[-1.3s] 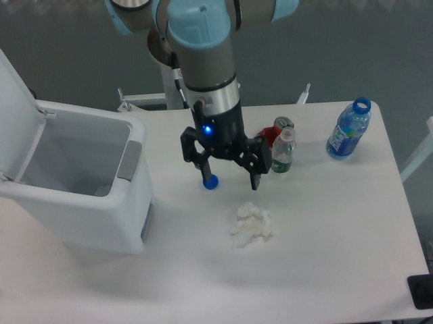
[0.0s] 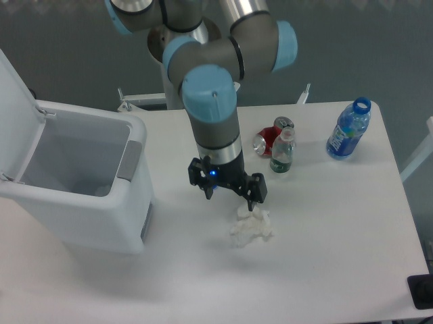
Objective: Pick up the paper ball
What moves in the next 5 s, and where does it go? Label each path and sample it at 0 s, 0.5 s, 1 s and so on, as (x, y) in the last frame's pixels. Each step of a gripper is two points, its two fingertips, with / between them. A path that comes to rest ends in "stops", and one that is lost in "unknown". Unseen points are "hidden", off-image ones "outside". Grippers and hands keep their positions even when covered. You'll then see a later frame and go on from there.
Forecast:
gripper: (249, 205)/(210, 195) (253, 226)/(217, 215) (259, 231)/(226, 215) (264, 233)/(233, 213) (265, 235)/(236, 213) (259, 237)/(234, 214) (257, 239)/(231, 216) (252, 237)/(235, 222) (244, 231)/(244, 230) (250, 233)/(250, 233) (249, 216)/(249, 216)

